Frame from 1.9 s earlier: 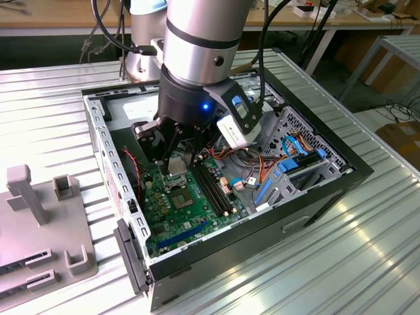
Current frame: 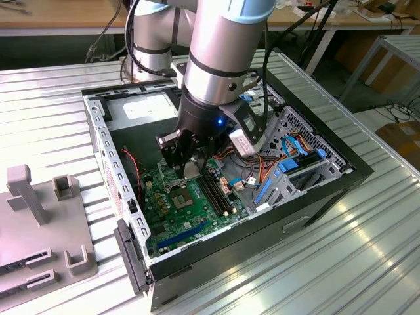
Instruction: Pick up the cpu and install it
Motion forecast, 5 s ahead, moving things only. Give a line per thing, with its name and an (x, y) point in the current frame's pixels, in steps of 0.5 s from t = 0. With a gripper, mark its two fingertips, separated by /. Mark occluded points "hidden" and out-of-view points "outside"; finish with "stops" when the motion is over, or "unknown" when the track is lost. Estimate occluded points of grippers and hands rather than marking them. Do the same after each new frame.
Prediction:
square silver CPU chip: (190, 170) (189, 174) (188, 178) (187, 182) (186, 187) (185, 191) (184, 194) stops
gripper: (199, 168)/(180, 173) (197, 172)/(179, 177) (196, 177)/(178, 183) (195, 181)/(178, 186) (194, 184)/(177, 190) (193, 187)/(176, 193) (192, 191)/(175, 197) stops

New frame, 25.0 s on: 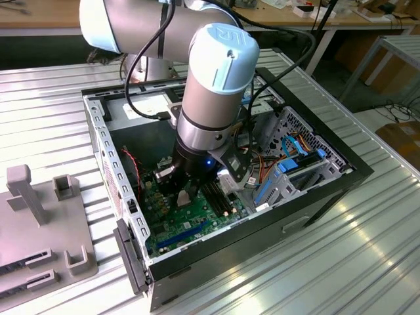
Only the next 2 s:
gripper: (192, 193)/(174, 199) (192, 192)/(174, 198) (193, 191)/(174, 197) (190, 192)/(177, 196) (184, 194)/(183, 194)

